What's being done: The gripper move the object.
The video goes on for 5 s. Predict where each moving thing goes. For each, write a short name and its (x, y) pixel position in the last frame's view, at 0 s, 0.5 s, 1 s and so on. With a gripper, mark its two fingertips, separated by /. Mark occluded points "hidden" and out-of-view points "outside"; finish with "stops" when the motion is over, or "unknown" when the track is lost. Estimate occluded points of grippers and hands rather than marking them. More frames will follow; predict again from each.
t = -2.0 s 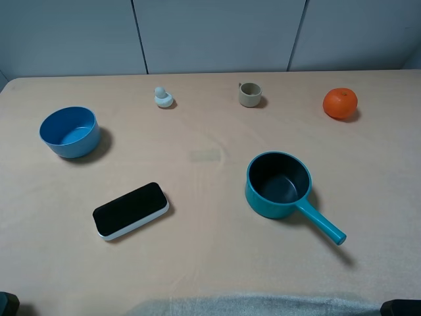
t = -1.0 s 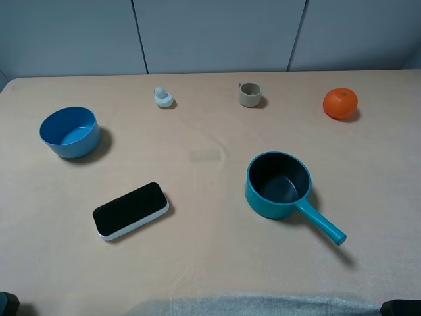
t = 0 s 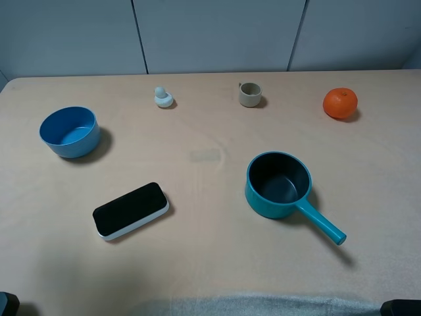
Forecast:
black robot gripper: outside (0, 67)/(2, 79) (7, 62)/(52, 76) (60, 58)/(106, 73) (93, 64)/(134, 78) (116, 73)/(154, 86) (139, 82)/(173, 94) (146, 93)/(178, 105) (151, 98)/(181, 110) (153, 100)/(180, 110) (157, 100)/(176, 108)

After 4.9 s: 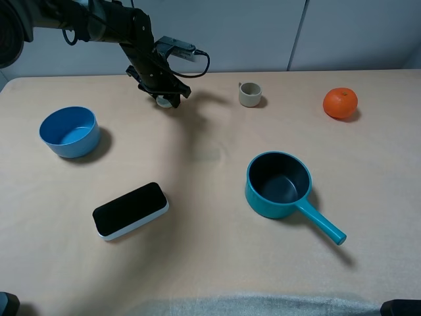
small pale blue toy duck: (164, 98) (164, 97) (162, 82) (158, 70) (157, 59) (173, 64) (193, 73) (209, 96) (220, 120) (222, 136) (224, 146)
black robot gripper: (157, 100)/(176, 108) (156, 99)/(176, 107) (153, 83)/(174, 92) (148, 72)/(171, 81) (146, 60)/(170, 70) (163, 65)/(187, 77) (182, 73)/(206, 87) (199, 95)/(222, 110) (211, 119)/(231, 134) (213, 134)/(232, 149) (215, 144)/(234, 159)

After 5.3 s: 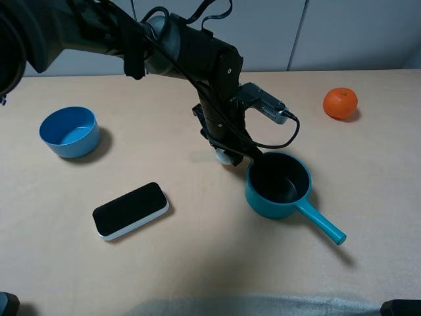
black robot gripper: (216, 151)/(235, 166) (219, 151)/(238, 167) (217, 150)/(241, 169) (215, 148)/(244, 172) (212, 139)/(244, 164) (202, 114)/(238, 143) (185, 77)/(229, 109) (159, 26)/(210, 48) (74, 0)/(131, 11) outside outside

